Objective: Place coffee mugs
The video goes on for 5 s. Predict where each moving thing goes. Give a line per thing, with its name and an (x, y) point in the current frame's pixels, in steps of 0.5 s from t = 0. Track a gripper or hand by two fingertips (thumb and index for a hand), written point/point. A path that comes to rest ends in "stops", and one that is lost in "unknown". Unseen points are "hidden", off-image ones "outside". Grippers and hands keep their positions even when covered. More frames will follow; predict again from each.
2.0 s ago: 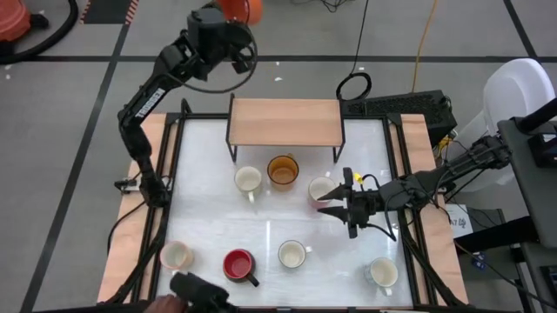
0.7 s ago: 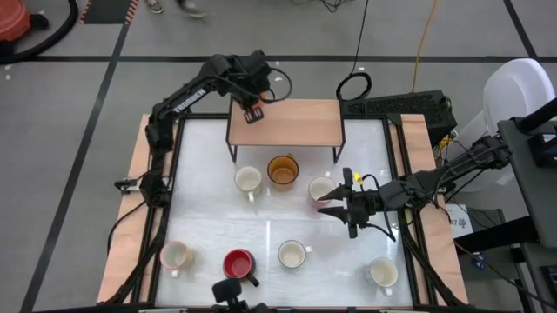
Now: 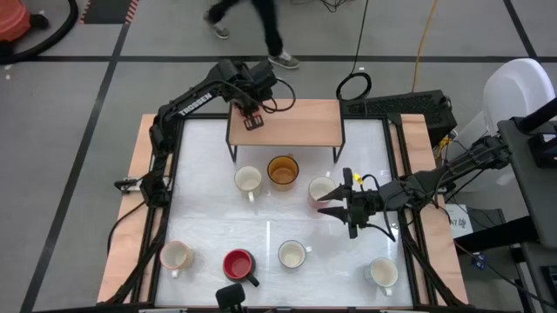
robot's left gripper: (249, 108)/(249, 109) (250, 109)/(251, 111) (248, 105)/(249, 108) (246, 108)/(248, 112) (244, 102)/(249, 113) (240, 91)/(248, 104) (245, 103)/(253, 119) (270, 144)/(273, 164) (264, 175)/(267, 193) (237, 172)/(242, 188) (232, 178)/(236, 194)

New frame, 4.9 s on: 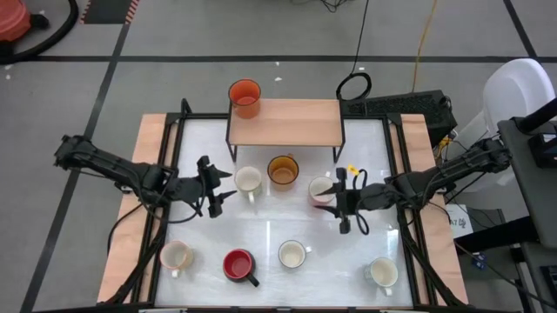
red mug with white interior: (322, 192) (322, 192) (322, 192) (322, 192) (322, 192) (327, 192) (323, 191) (315, 185) (313, 158) (312, 126) (298, 104)
robot's right gripper: (314, 205)/(314, 196) (317, 212)/(316, 204) (320, 215)/(320, 208) (321, 209)/(321, 201) (324, 207)/(324, 200) (323, 208)/(322, 204) (323, 206)/(323, 205) (316, 201)/(316, 200) (315, 171)/(314, 170) (313, 141)/(313, 140) (297, 116)/(297, 115)

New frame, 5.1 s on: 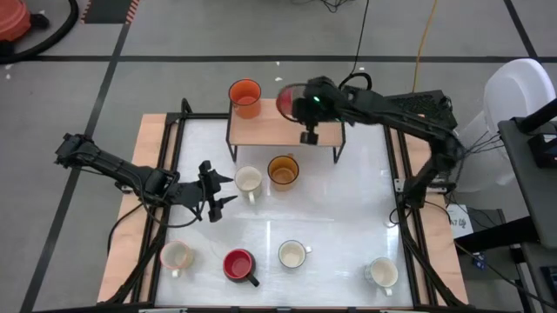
red mug with white interior: (295, 100) (288, 94) (282, 96) (281, 100) (280, 99) stops
robot's left gripper: (234, 181)/(238, 196) (234, 181)/(237, 197) (234, 181)/(237, 196) (234, 181)/(237, 197) (234, 181)/(237, 197) (234, 181)/(237, 197) (234, 181)/(237, 197) (234, 181)/(237, 197) (233, 181)/(237, 197) (232, 187)/(235, 203) (232, 191)/(234, 207)
robot's right gripper: (294, 112)/(294, 111) (286, 105)/(286, 104) (283, 107)/(283, 107) (281, 115)/(281, 113) (279, 113)/(279, 110) (277, 112)/(277, 108) (276, 111)/(276, 107) (273, 111)/(273, 102) (270, 101)/(271, 89) (273, 118)/(274, 108) (283, 124)/(284, 116)

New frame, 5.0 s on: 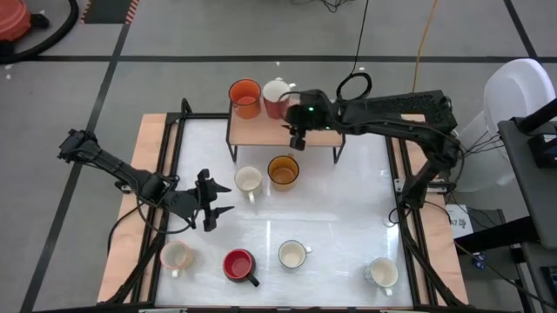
hand on the right: outside outside (319, 309)/(327, 299) (319, 303)/(331, 289) (319, 297)/(334, 279) (318, 296)/(334, 274) (316, 296)/(332, 274) (309, 294)/(325, 272) (305, 293)/(321, 270) outside outside
robot's right gripper: (283, 124)/(284, 116) (291, 110)/(292, 107) (286, 100)/(286, 99) (291, 98)/(292, 98) (295, 81)/(295, 81) (295, 77)/(295, 77) (294, 76)/(294, 76) (290, 78)/(290, 78) (287, 81)/(287, 81) (293, 88)/(293, 88) (301, 127)/(301, 127)

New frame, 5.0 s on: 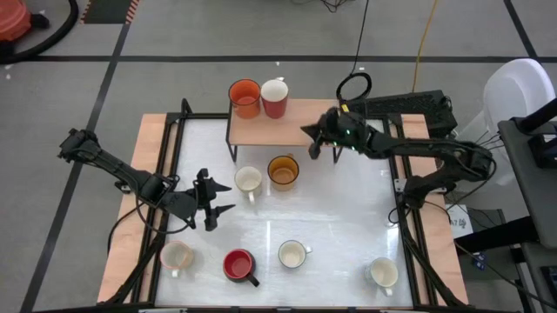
robot's left gripper: (232, 190)/(235, 206) (232, 189)/(235, 206) (233, 193)/(235, 209) (238, 194)/(238, 211) (218, 203)/(219, 218) (195, 219)/(197, 234) (182, 235)/(183, 244) (176, 237)/(178, 245) (172, 230)/(176, 244) (173, 235)/(176, 241) (177, 235)/(179, 238)
robot's right gripper: (301, 127)/(301, 127) (306, 164)/(306, 164) (307, 190)/(307, 190) stops

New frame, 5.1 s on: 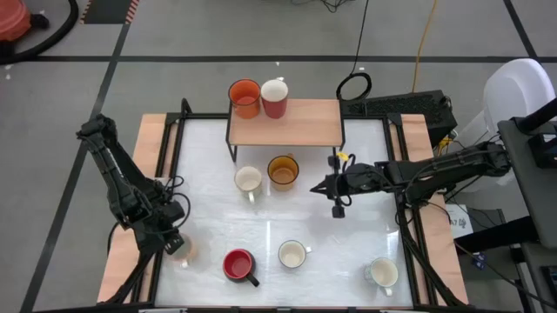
yellow patterned mug with pink rim: (181, 249) (188, 234) (197, 203) (211, 177) (225, 180) (239, 183) (252, 187) (267, 183) (281, 180) (291, 181) (297, 185)
robot's left gripper: (178, 234)/(180, 237) (182, 223)/(182, 223) (186, 192)/(186, 193) (198, 170)/(198, 171) (224, 177)/(225, 177) (239, 179)/(239, 180) (239, 179)/(240, 180) (238, 178)/(241, 181) (235, 176)/(242, 190) (239, 178)/(246, 196) (262, 198)/(263, 215)
robot's right gripper: (309, 190)/(309, 190) (308, 188)/(308, 188) (307, 166)/(307, 166) (277, 188)/(278, 182) (256, 213)/(258, 203) (260, 205)/(262, 198) (261, 203)/(262, 198) (263, 198)/(263, 195) (269, 194)/(269, 193) (282, 197)/(282, 196) (298, 223)/(298, 222)

